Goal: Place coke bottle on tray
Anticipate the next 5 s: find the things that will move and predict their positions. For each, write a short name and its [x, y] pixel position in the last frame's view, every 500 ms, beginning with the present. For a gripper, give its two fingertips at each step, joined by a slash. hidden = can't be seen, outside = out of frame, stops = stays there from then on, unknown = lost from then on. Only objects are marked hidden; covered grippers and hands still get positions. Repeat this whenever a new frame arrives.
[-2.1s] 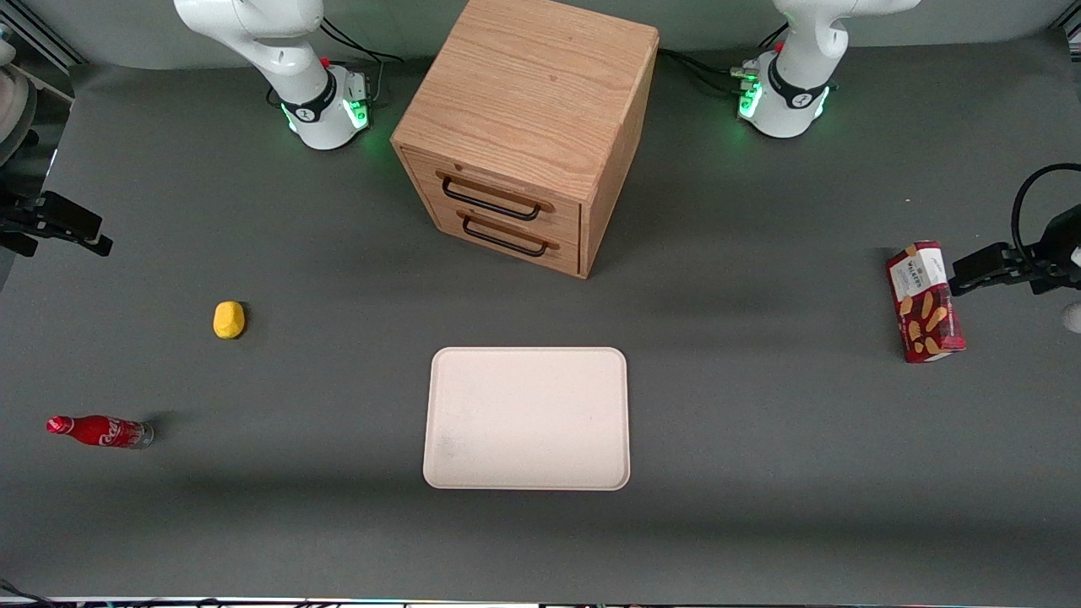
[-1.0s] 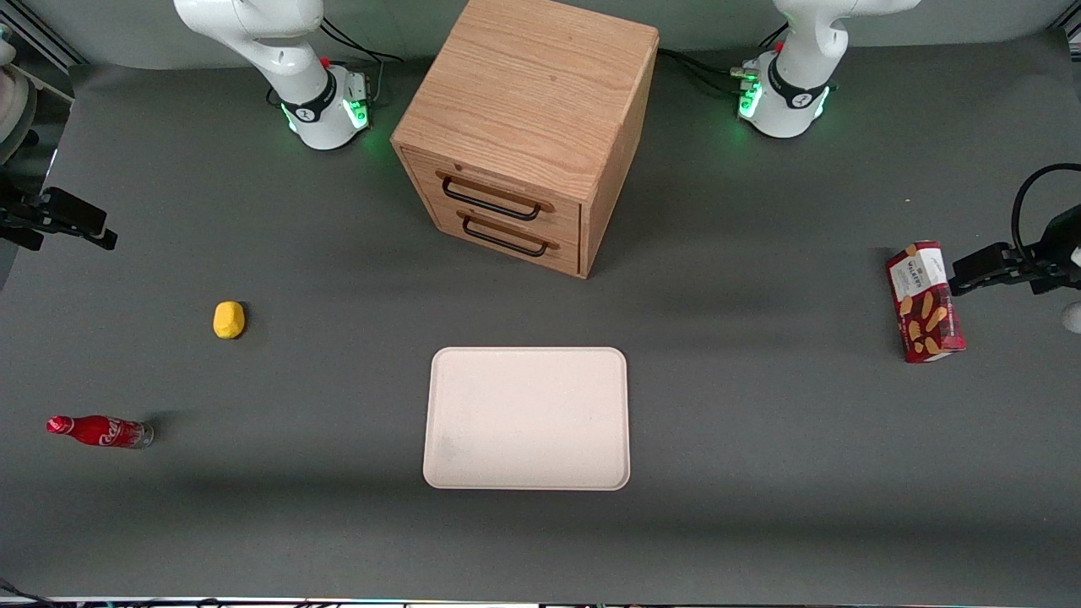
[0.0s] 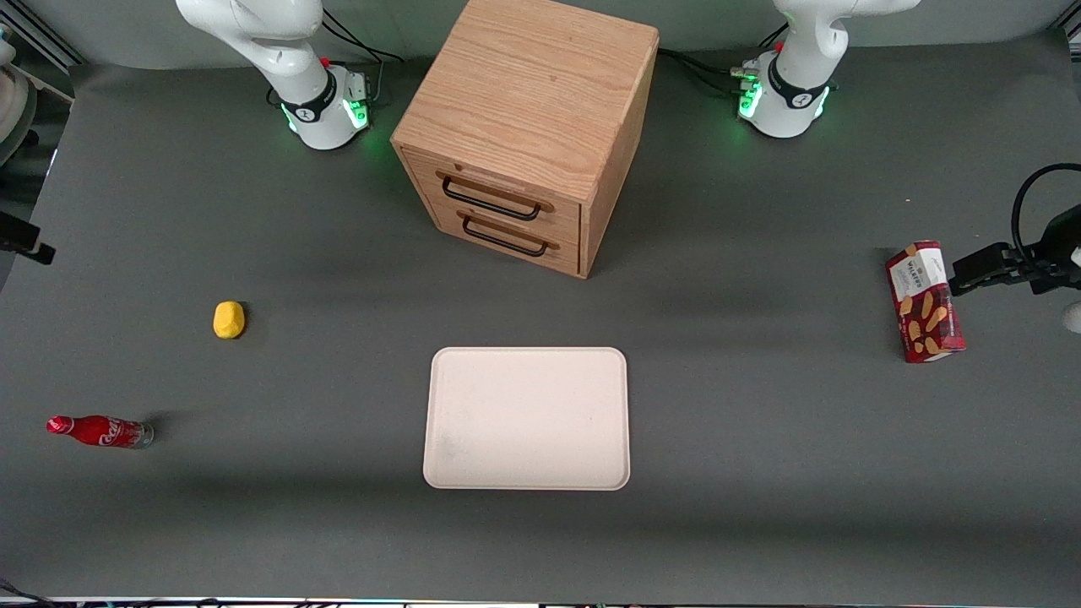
gripper: outside/[54, 258] outside outside outside outside outside outside/[10, 396] outside/[49, 411] [13, 444]/[70, 426] [35, 446]/[89, 428] [39, 444]/[93, 426]

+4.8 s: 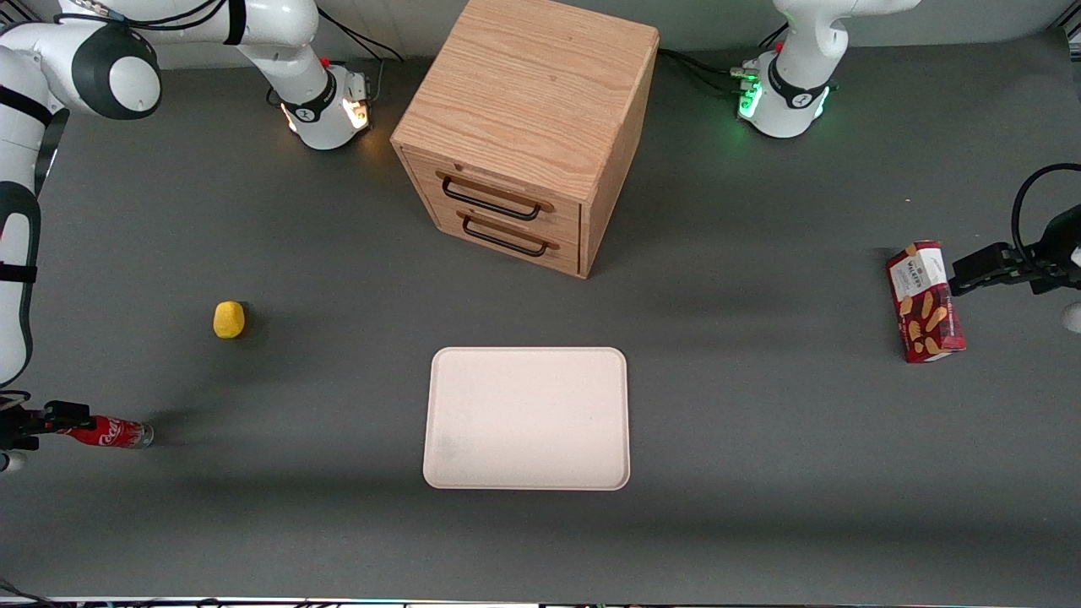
red coke bottle: [103, 431] [103, 431] [100, 431] [85, 425] [27, 377] [9, 323] [31, 292] [127, 302] [255, 306] [384, 310] [413, 344]
gripper: [39, 444]/[93, 426] [49, 441]/[87, 428] [59, 437]/[77, 431] [46, 434]/[65, 428] outside outside outside [82, 294]/[107, 287] [253, 293]/[277, 292] [353, 292]/[375, 295] [386, 331]/[406, 335]

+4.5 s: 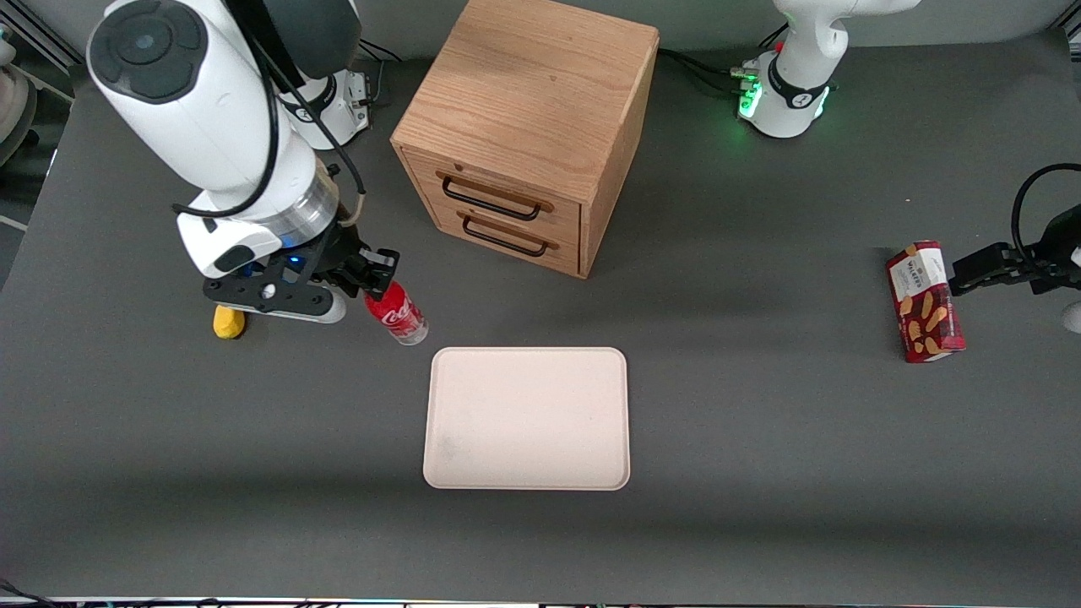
red coke bottle: [394, 311] [414, 347] [435, 383] [446, 405] stops
gripper: [357, 292]/[379, 295] [389, 335]/[409, 339] [415, 376]/[433, 380] [419, 403]/[436, 407] [423, 407]/[439, 411] [412, 404]/[449, 414] [389, 386]/[441, 400] [340, 329]/[400, 344] [254, 285]/[317, 300] [120, 257]/[186, 263] [68, 262]/[134, 267]

